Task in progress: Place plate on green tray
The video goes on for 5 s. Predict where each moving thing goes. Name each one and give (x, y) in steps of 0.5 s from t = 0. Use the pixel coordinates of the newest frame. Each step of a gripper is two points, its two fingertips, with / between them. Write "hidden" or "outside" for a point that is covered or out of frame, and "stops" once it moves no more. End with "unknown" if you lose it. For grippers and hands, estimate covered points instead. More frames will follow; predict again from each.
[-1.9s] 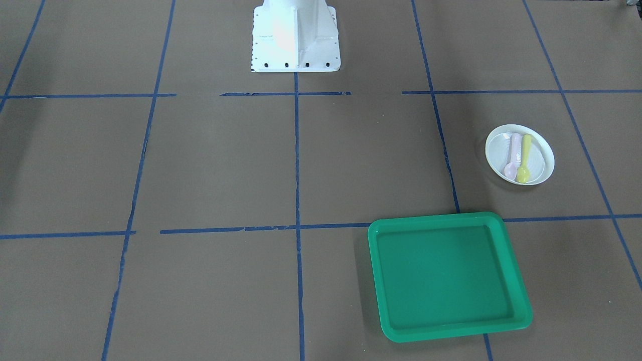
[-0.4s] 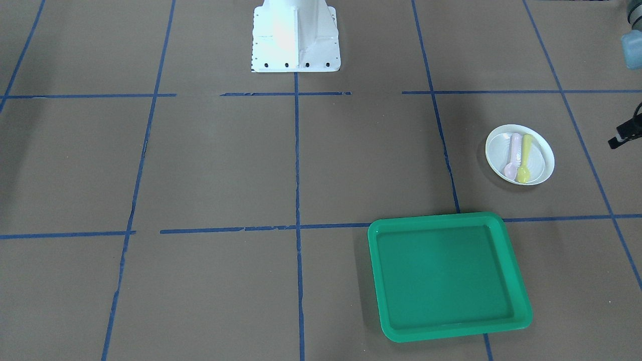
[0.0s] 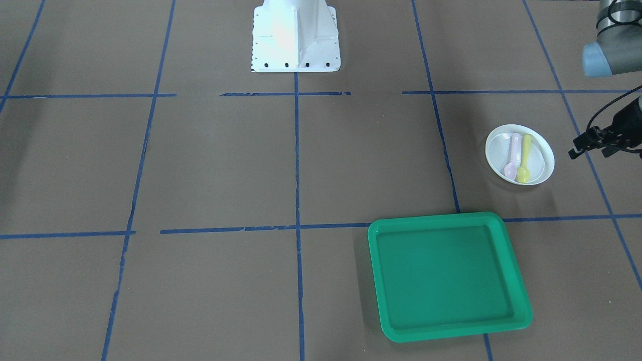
white round plate: (520, 154) (520, 154) (520, 154) (518, 151) (515, 147) (512, 142) (507, 160) (501, 184) (489, 215) (472, 255) (460, 268)
pink plastic spoon: (513, 157) (513, 157) (513, 157) (510, 154) (506, 150) (502, 145) (497, 164) (491, 189) (480, 221) (465, 262) (454, 275)
yellow plastic spoon: (525, 159) (525, 159) (525, 159) (522, 156) (519, 152) (515, 147) (511, 165) (506, 187) (495, 217) (478, 255) (467, 266)
black robot gripper: (571, 155)/(575, 142) (557, 157)/(560, 145) (543, 159)/(546, 148) (540, 156)/(542, 147) (541, 150)/(542, 144) (542, 145)/(543, 141) (539, 159)/(539, 156) (533, 179)/(533, 175) (521, 205)/(520, 201) (500, 236)/(498, 233) (487, 247)/(485, 243)

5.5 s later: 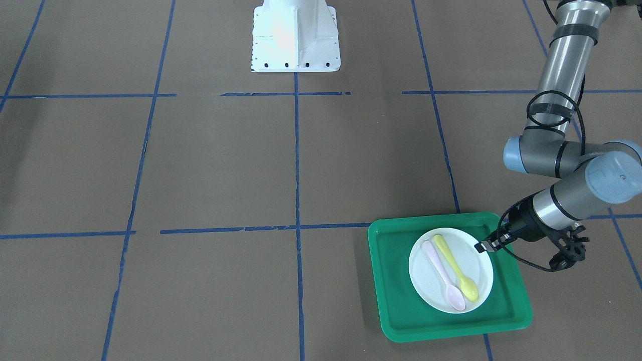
black robot gripper: (478, 250)/(475, 246) (474, 252)/(472, 248) (495, 238)/(495, 230) (536, 212)/(539, 196) outside outside outside outside outside outside outside

